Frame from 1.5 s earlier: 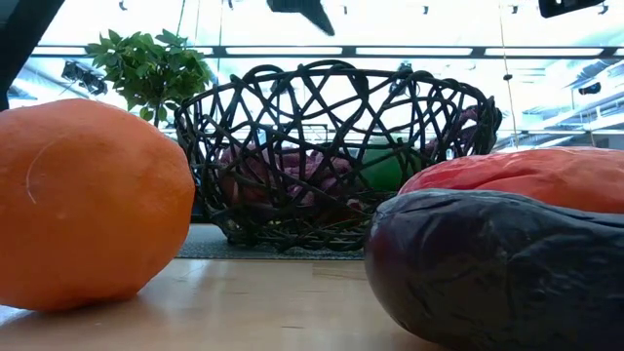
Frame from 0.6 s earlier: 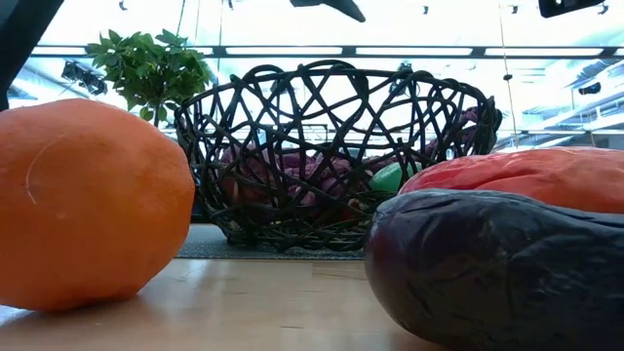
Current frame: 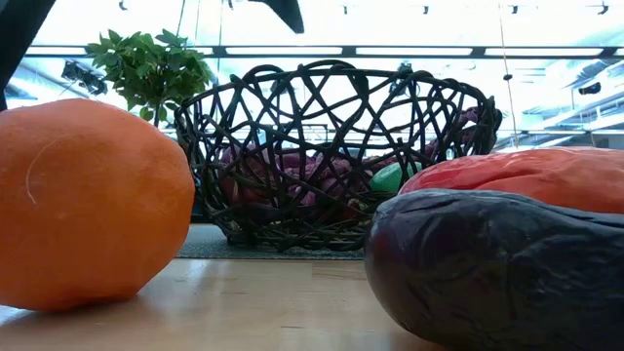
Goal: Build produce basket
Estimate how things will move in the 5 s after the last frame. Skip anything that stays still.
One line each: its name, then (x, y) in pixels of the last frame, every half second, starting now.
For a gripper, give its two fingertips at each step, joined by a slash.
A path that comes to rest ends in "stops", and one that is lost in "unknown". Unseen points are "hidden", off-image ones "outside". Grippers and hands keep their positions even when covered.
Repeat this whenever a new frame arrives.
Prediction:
dark purple eggplant: (551, 271) (551, 271) (551, 271) (551, 271) (551, 271) (553, 272) (556, 274) (560, 276) (575, 156) hidden (383, 72)
red-yellow mango: (534, 222) (534, 222) (534, 222) (534, 222) (534, 222) (531, 223) (526, 225) (522, 226) (517, 227) stops
robot's left gripper: (296, 34)/outside outside outside outside outside outside outside outside outside outside outside
robot's right gripper: outside outside outside outside outside outside outside outside outside outside (439, 60)/(441, 71)

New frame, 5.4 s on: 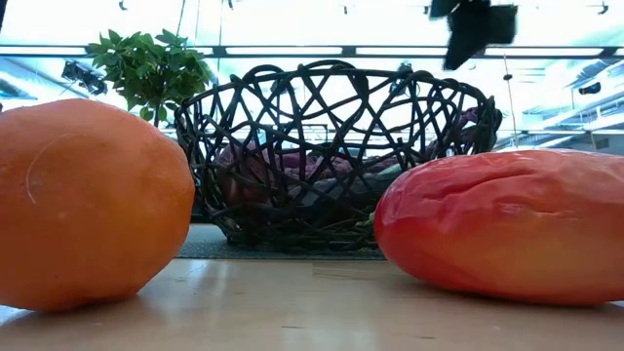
red-yellow mango: (517, 227) (517, 227) (517, 227) (517, 227) (510, 223) (475, 193) (427, 135) (378, 76) (352, 84) (341, 137) (336, 158)
robot's right gripper: (446, 15)/(458, 66) outside/(580, 71) outside/(616, 162) (577, 117)/(537, 180) (532, 171)/(514, 223) (513, 223)/(496, 238) outside/(565, 95) outside/(377, 46) (360, 52)/(407, 101) outside/(544, 55) outside

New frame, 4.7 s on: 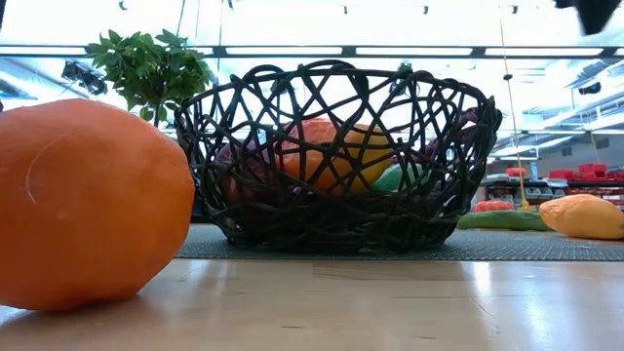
dark bumpy cucumber: hidden hidden hidden hidden hidden hidden hidden hidden (519, 16) (397, 80) (411, 185)
robot's right gripper: outside/(603, 31) outside outside outside outside outside outside outside outside/(460, 19) (359, 42)/(380, 75) (400, 35)/(427, 79)

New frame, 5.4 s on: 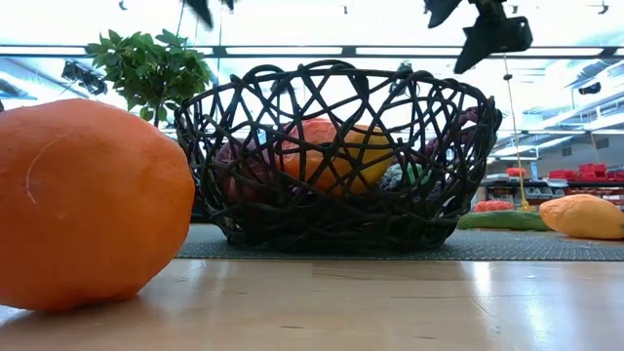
light green cucumber: hidden hidden hidden hidden hidden hidden hidden (313, 42) (294, 12) (290, 39) (283, 107)
robot's left gripper: (211, 33)/(230, 18) (154, 131)/(186, 127) (166, 156)/(204, 151) (133, 189)/(175, 188) (123, 215)/(164, 212) (142, 225)/(167, 222) (256, 176)/(268, 163) (335, 39)/(343, 17) (291, 48)/(303, 22) (297, 47)/(311, 20) (287, 57)/(302, 26)
robot's right gripper: (437, 30)/(461, 73) (457, 29)/(477, 71) (480, 33)/(493, 71) (468, 54)/(487, 82) (478, 58)/(496, 85) (492, 64)/(508, 88) (528, 81)/(544, 93) (533, 51)/(553, 69) (530, 14)/(545, 49) outside/(538, 41) outside/(534, 37)

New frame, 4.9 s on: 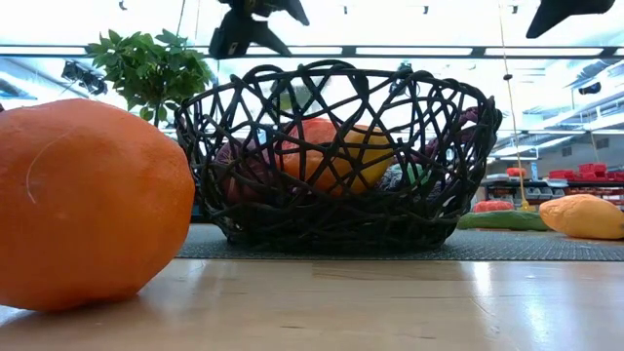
light green cucumber: (287, 103) (266, 121) (245, 139) (237, 146) stops
robot's left gripper: (288, 55)/(304, 26) (292, 63)/(313, 13) (282, 68)/(309, 14) (255, 80)/(289, 27) (197, 86)/(230, 59) (148, 97)/(175, 82) (105, 144)/(128, 135) (87, 161)/(117, 156) (115, 169)/(139, 167) (121, 176)/(135, 171) (91, 206)/(103, 208)
robot's right gripper: outside/(534, 37) outside/(527, 39) outside/(529, 40) outside/(527, 40) (499, 15)/(515, 51) (492, 23)/(509, 56) stops

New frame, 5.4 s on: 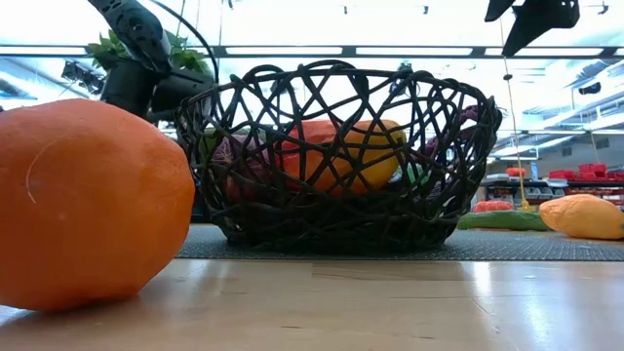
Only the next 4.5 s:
red tomato: hidden hidden (229, 87) (254, 90) (279, 94) (241, 110) (230, 114) stops
robot's left gripper: (85, 216)/(99, 220) (129, 198)/(143, 197) (210, 111)/(226, 97) (262, 49)/(273, 16) (238, 59)/(247, 24) (243, 68)/(251, 21) (242, 91)/(259, 69) (238, 104)/(269, 80) (229, 81)/(261, 49) (203, 31)/outside
robot's right gripper: (492, 23)/(508, 56) (488, 37)/(504, 65) (496, 40)/(510, 68) (494, 39)/(509, 67) (486, 24)/(501, 59) (479, 24)/(498, 57) (536, 113)/(569, 114) (555, 186)/(596, 178) (553, 211)/(596, 203) (565, 239)/(607, 233)

